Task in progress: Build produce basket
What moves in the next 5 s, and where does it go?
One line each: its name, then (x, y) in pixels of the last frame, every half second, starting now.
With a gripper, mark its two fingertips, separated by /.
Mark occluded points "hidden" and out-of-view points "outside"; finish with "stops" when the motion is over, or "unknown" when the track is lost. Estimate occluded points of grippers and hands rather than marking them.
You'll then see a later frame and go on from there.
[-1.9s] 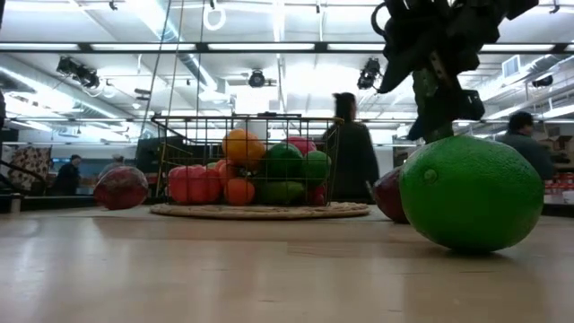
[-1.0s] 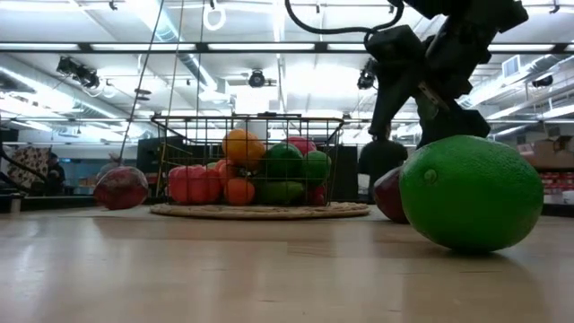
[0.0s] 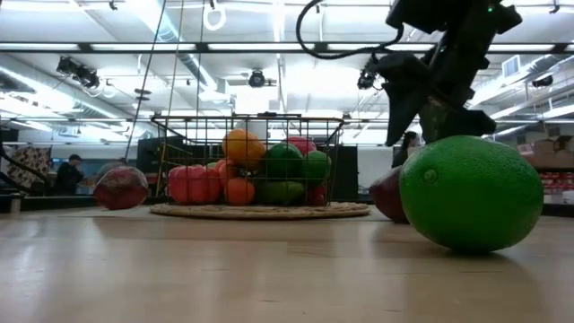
dark red apple: (398, 194) (400, 194) (400, 191) (391, 171) (348, 113) (315, 84) (297, 99) (278, 113) (266, 122) stops
robot's right gripper: (391, 146)/(429, 167) (393, 182)/(434, 200) (396, 194)/(429, 210) (398, 158)/(429, 185) (329, 42)/(348, 82) (290, 63)/(309, 100) (276, 65)/(297, 108) (312, 55)/(331, 100) (407, 105)/(445, 125) (432, 132)/(484, 136) (442, 165)/(501, 168)

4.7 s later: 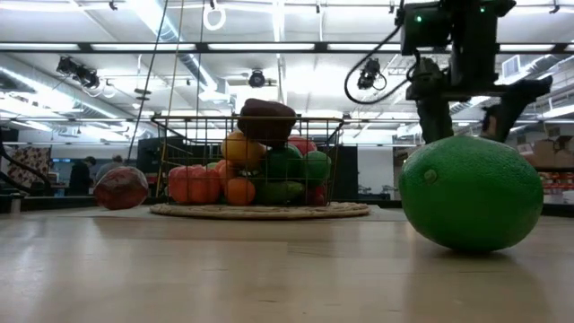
bright red tomato: hidden hidden hidden hidden (390, 117) (338, 90) (318, 96) (314, 125) (316, 132) stops
robot's left gripper: outside outside outside outside outside outside outside outside outside outside (170, 50)/(203, 39)
robot's right gripper: (440, 145)/(496, 147) (440, 181)/(496, 188) (450, 198)/(507, 205) (455, 199)/(491, 203) (391, 140)/(419, 156) (323, 64)/(340, 89) (304, 92)/(325, 119) (303, 86)/(328, 118) (309, 49)/(332, 91) (329, 3)/(343, 52) (359, 6)/(373, 56)

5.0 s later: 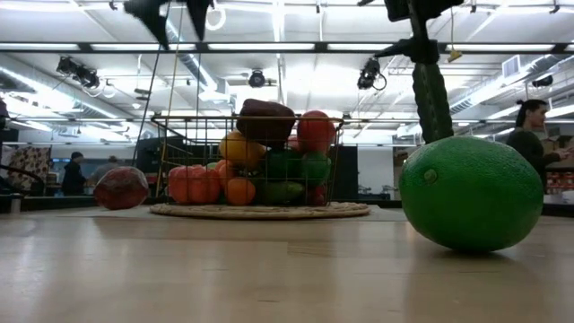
mottled red plum: (121, 188) (121, 188) (121, 188) (121, 188) (121, 188) (121, 188) (122, 188) (123, 188) (127, 184) (138, 161) (149, 132)
robot's left gripper: (170, 50)/(203, 39) (136, 94)/(157, 93) (120, 125)/(144, 118) (92, 165)/(116, 166) (109, 166)/(134, 169) (109, 173)/(136, 174) (116, 172)/(145, 173) (111, 185)/(139, 188) (112, 191)/(141, 194) (113, 189)/(141, 188) (138, 138)/(162, 137)
robot's right gripper: (359, 6)/(373, 56) (368, 22)/(389, 63) (363, 38)/(388, 74) (355, 44)/(383, 80) (355, 39)/(383, 77) (356, 38)/(383, 76) (357, 30)/(385, 71) (357, 30)/(385, 71) (359, 33)/(388, 74) (361, 38)/(389, 77) (360, 40)/(387, 79)

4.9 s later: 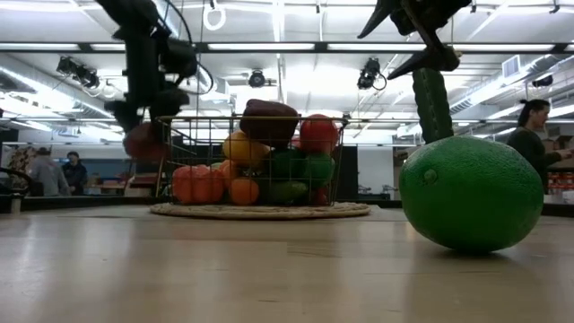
mottled red plum: (147, 143) (187, 84) (223, 64) (239, 56) (231, 63) (211, 145) stops
robot's left gripper: (137, 149)/(163, 148) (173, 95)/(198, 87) (211, 79)/(235, 63) (231, 71)/(255, 51) (223, 75)/(247, 54) (223, 75)/(248, 52) (224, 70)/(256, 44) (251, 42)/(281, 0) (277, 33)/outside outside outside
robot's right gripper: (360, 41)/(388, 79) (361, 40)/(386, 78) (361, 40)/(386, 78) (361, 38)/(386, 77) (362, 38)/(386, 76) (362, 38)/(386, 77) (367, 36)/(385, 74) (378, 26)/(390, 73) outside/(405, 47) outside/(429, 48) (475, 6)/(449, 90)

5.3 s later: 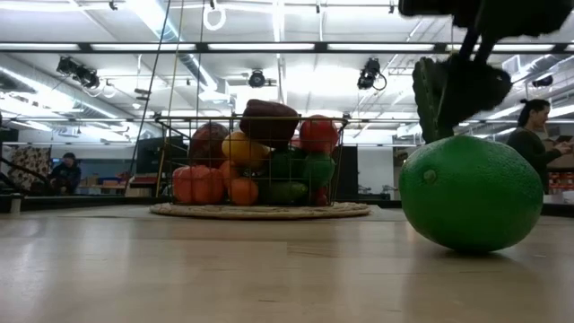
green lime: (472, 194) (457, 191) (407, 139) (357, 88) (307, 36) (280, 35) (254, 35) (258, 76) hidden hidden hidden
robot's right gripper: (484, 32)/(445, 122) (499, 156)/(456, 203) (491, 182)/(444, 210) (436, 175)/(416, 200) (317, 28)/(329, 76) (274, 25)/(294, 54) (251, 26)/(271, 54) (258, 42)/(280, 70) (262, 49)/(284, 77) (304, 47)/(320, 73) (356, 20)/(366, 47)

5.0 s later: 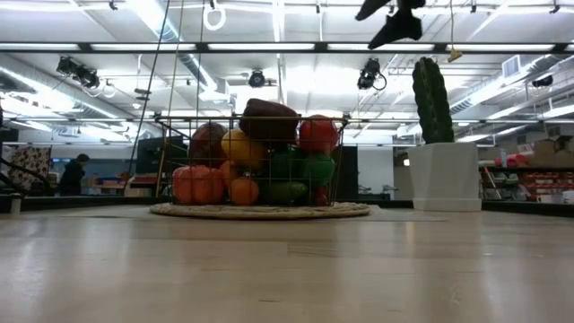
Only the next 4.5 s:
robot's right gripper: (356, 20)/(366, 47) (396, 23)/(413, 50) (431, 29)/(452, 59) (468, 39)/(489, 69) (466, 22)/(475, 69) (480, 22)/(488, 71) (481, 14)/(486, 62) (491, 32)/(495, 73) (479, 51)/(477, 84) (483, 69)/(481, 84)

